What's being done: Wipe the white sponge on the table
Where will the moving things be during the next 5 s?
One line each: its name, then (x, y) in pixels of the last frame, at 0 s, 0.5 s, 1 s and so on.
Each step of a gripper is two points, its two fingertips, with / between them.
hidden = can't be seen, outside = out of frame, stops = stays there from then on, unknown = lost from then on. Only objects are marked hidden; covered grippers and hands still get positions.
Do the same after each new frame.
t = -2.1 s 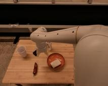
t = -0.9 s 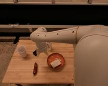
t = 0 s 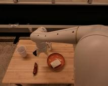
white sponge: (56, 64) (56, 64) (56, 64) (56, 64) (56, 64) (56, 64) (56, 64) (56, 64) (56, 64) (54, 63) (52, 62)
robot's right gripper: (38, 57)/(48, 55) (38, 57)/(48, 55) (38, 57)/(48, 55) (44, 58)/(55, 59) (49, 60)/(59, 62) (50, 60)/(59, 62) (53, 60)/(61, 62) (53, 61)/(61, 63) (55, 62)/(59, 63) (56, 61)/(57, 61) (53, 59)/(53, 59)

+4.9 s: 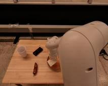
white sponge: (52, 62) hidden hidden hidden hidden hidden hidden hidden hidden (34, 68) (34, 67)
red chili pepper: (35, 69) (35, 69) (35, 69) (35, 69) hidden hidden hidden hidden hidden hidden (29, 73)
robot's right gripper: (54, 59)/(54, 59) (47, 58)/(47, 58) (43, 59)/(44, 58) (42, 60)/(43, 60) (41, 61)/(42, 61) (44, 61)/(44, 61) (43, 62)/(44, 62) (41, 63)/(42, 62) (39, 64)/(39, 64) (35, 65)/(35, 65) (34, 64)/(34, 64)

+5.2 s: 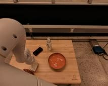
white sponge: (34, 67) (35, 64) (37, 61) (40, 61) (44, 61) (44, 63) (43, 67) (40, 68) (37, 69) (35, 68) (34, 68)
robot's right gripper: (34, 64)/(35, 63) (34, 61)/(35, 61) (37, 58)/(37, 58) (41, 56)/(42, 56) (45, 57)/(46, 57) (45, 61)/(46, 61) (43, 63)/(44, 63) (40, 65)/(41, 64) (37, 65)/(38, 65) (35, 65)/(35, 65) (33, 65)/(34, 64)

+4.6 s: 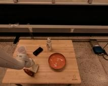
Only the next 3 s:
white sponge: (35, 68) (34, 67) (35, 65) (37, 63) (39, 62) (41, 62) (42, 64)
robot's right gripper: (34, 65)/(35, 65) (33, 64)/(34, 64) (33, 62)/(34, 62) (36, 60)/(36, 59) (39, 59)/(40, 58) (41, 59)/(42, 59) (40, 62)/(45, 60)

